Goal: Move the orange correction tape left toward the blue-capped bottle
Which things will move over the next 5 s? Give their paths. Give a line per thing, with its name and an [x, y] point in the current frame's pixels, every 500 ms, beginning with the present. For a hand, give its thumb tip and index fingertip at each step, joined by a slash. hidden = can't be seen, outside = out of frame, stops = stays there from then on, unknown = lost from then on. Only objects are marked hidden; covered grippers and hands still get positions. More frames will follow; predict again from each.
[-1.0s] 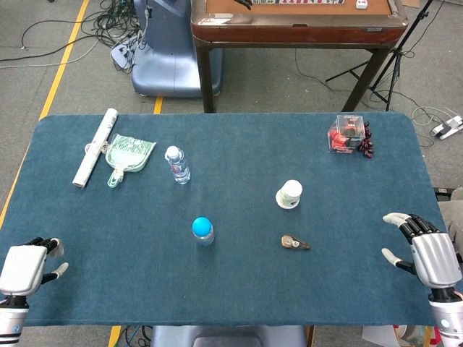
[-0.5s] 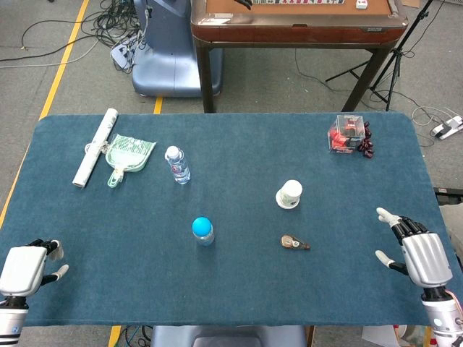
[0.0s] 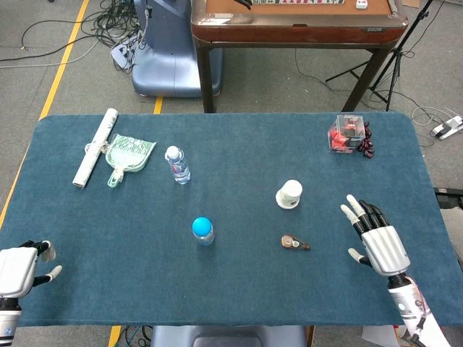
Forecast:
orange correction tape: [294, 243] [294, 243] [294, 243] [294, 243] [294, 243] [294, 243] [294, 243] [294, 243] [294, 243] [285, 240] [273, 236]
left robot hand: [61, 267]/[46, 260] [59, 269]/[44, 261] [58, 270]/[43, 262] [57, 270]/[42, 262] [56, 270]/[41, 262] [56, 270]/[41, 263] [56, 271]/[41, 263] [56, 271]/[41, 264] [56, 271]/[40, 264] [55, 271]/[40, 264] [49, 269]/[33, 262]
right robot hand: [349, 250]/[342, 206] [338, 247]/[325, 206] [326, 248]/[310, 210] [319, 250]/[301, 214] [317, 244]/[309, 225] [318, 245]/[312, 229] [317, 243]/[316, 235] [315, 246]/[314, 238] [311, 247]/[309, 239] [302, 245]/[300, 238] [291, 241]/[288, 233]

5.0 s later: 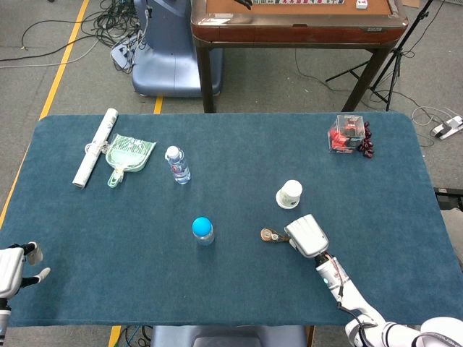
orange correction tape: [273, 236] [266, 234] [262, 233] [262, 233] [262, 233] [260, 232] [255, 229] [249, 226] [245, 223] stops
left robot hand: [49, 269]/[33, 262] [42, 268]/[25, 262] [43, 269]/[26, 263] [43, 270]/[27, 264] [42, 270]/[26, 264] [41, 270]/[24, 264] [39, 270]/[22, 265] [38, 270]/[22, 265] [38, 270]/[22, 265] [40, 270]/[23, 265] [51, 270]/[35, 263]
right robot hand: [291, 241]/[288, 233] [284, 233]/[280, 225] [275, 232]/[274, 224] [271, 236]/[269, 229] [269, 242]/[266, 234] [267, 238]/[262, 230] [262, 233]/[258, 224] [257, 229]/[254, 220] [253, 224]/[250, 216] [261, 222]/[259, 211] [313, 226]/[310, 212]

